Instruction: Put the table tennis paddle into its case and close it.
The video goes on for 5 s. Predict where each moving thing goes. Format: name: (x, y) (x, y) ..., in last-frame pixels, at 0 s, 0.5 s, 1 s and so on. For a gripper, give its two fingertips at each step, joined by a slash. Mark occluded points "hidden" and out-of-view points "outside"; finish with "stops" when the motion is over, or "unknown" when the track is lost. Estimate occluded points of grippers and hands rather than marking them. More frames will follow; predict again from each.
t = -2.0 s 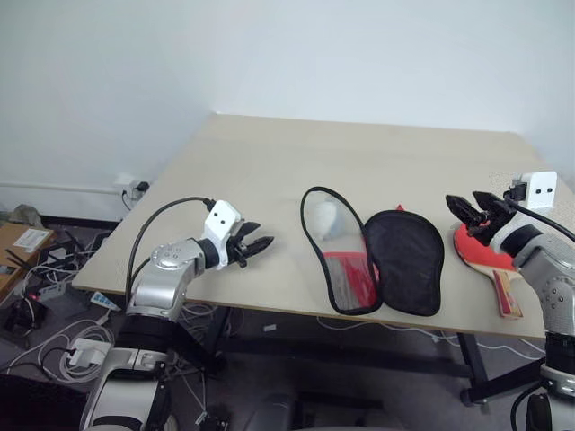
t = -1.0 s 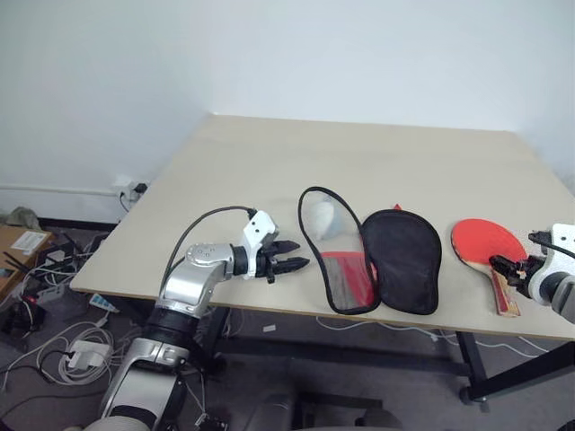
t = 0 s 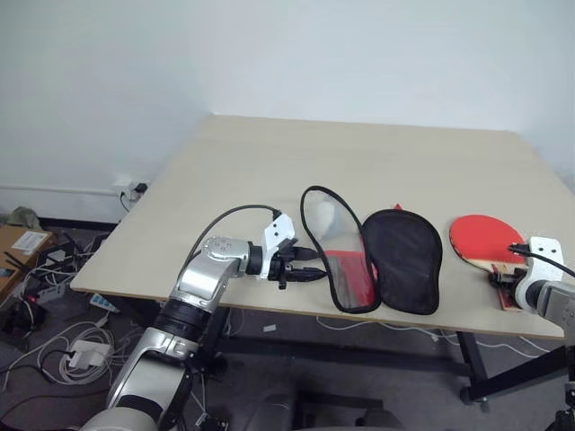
red table tennis paddle: (491, 252) (421, 225) (413, 235) (407, 243) (397, 245) (399, 244) (401, 249) stops
red and black paddle case: (374, 257) (374, 257) (372, 255) (368, 254) (367, 254) (370, 254) (372, 254) (379, 254) (404, 252) (403, 259) (403, 259)
left gripper: (321, 255)/(327, 274) (322, 254)/(327, 272) (327, 255)/(333, 274) (327, 254)/(333, 273) (325, 253)/(332, 272) (325, 252)/(332, 270) (326, 251)/(332, 270) (335, 246)/(342, 264) (401, 260)/(407, 282) (378, 246)/(394, 263) (398, 268)/(402, 272)
right gripper: (489, 277)/(506, 273) (420, 249)/(435, 245) (412, 258)/(426, 254) (401, 267)/(415, 263) (395, 268)/(409, 264) (396, 268)/(410, 264) (399, 270)/(414, 267) (422, 206)/(459, 202) (465, 159)/(503, 170) (473, 178)/(509, 194) (464, 181)/(500, 196)

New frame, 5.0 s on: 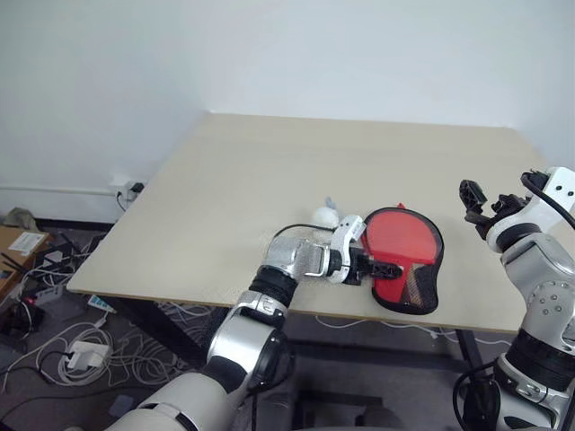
red table tennis paddle: (404, 251) (404, 251) (404, 251) (403, 257) (409, 271) (424, 292) (423, 294) (421, 295) stops
red and black paddle case: (403, 259) (403, 259) (403, 260) (403, 266) (409, 280) (425, 303) (425, 305) (423, 307) stops
white and blue plush zipper charm: (328, 223) (328, 223) (328, 223) (328, 224) (335, 227) (351, 242) (352, 242) (352, 242) (352, 242) (350, 242) (358, 246)
left gripper: (398, 268)/(402, 272) (396, 268)/(401, 273) (385, 284)/(389, 288) (385, 295)/(389, 299) (391, 313)/(395, 320) (412, 341)/(418, 349) (427, 348)/(435, 355) (385, 308)/(392, 313) (341, 232)/(352, 242) (342, 235)/(353, 246) (348, 242)/(358, 251)
right gripper: (464, 181)/(500, 196) (466, 187)/(503, 202) (465, 188)/(502, 203) (461, 189)/(499, 203) (466, 194)/(505, 207) (467, 195)/(506, 208) (461, 194)/(500, 207) (418, 234)/(454, 234) (395, 267)/(429, 264) (399, 264)/(414, 262) (397, 262)/(412, 260)

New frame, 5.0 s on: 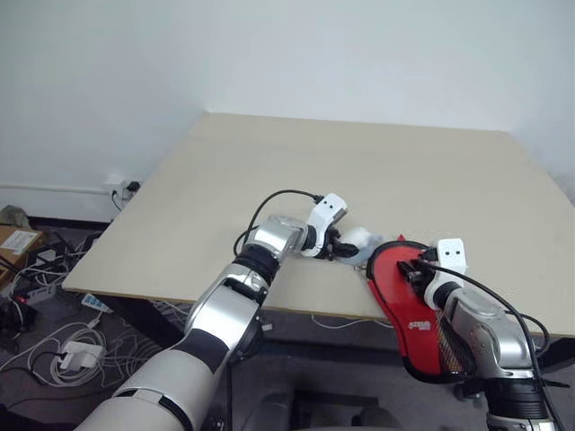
white and blue plush zipper charm: (358, 246) (357, 240) (367, 216) (382, 204) (402, 222) (391, 267) (392, 265) (395, 265) (395, 265) (391, 267) (386, 268)
left gripper: (348, 242)/(358, 251) (354, 238)/(342, 257) (364, 215)/(357, 239) (378, 205)/(374, 233) (393, 214)/(403, 228) (382, 223)/(393, 234) (373, 242)/(376, 257) (406, 291)/(411, 312) (413, 295)/(421, 315) stops
right gripper: (397, 262)/(412, 260) (396, 262)/(411, 260) (395, 268)/(410, 265) (395, 271)/(410, 268) (395, 271)/(410, 268) (396, 290)/(411, 282) (414, 264)/(446, 260) (448, 226)/(482, 230) (411, 232)/(441, 233) (395, 255)/(407, 250) (393, 266)/(402, 259)

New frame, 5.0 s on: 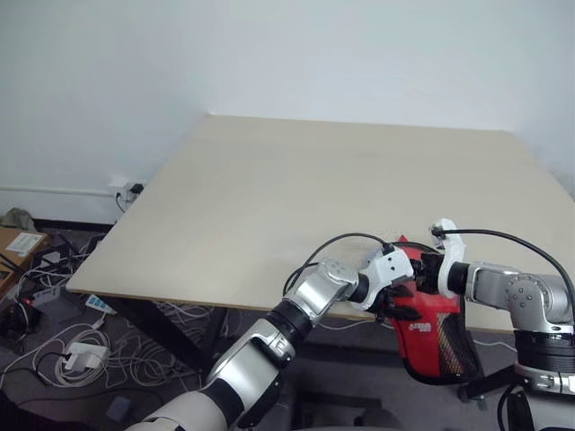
white and blue plush zipper charm: (386, 268) (397, 229) (419, 227) (464, 243) (494, 284) (514, 329) (511, 374) (522, 416) (504, 406) (471, 379) hidden
left gripper: (413, 295)/(422, 316) (410, 289)/(419, 310) (410, 289)/(419, 309) (409, 289)/(419, 309) (408, 289)/(419, 309) (408, 290)/(418, 310) (408, 291)/(419, 311) (408, 291)/(419, 311) (408, 291)/(418, 311) (384, 277)/(393, 296) (350, 259)/(358, 276)
right gripper: (393, 266)/(402, 259) (393, 226)/(405, 224) (415, 224)/(427, 221) (460, 238)/(472, 232) (490, 281)/(501, 277) (507, 328)/(519, 324) (505, 376)/(519, 372) (522, 423)/(536, 413) (517, 399)/(533, 378) (471, 305)/(492, 286) (430, 234)/(456, 230)

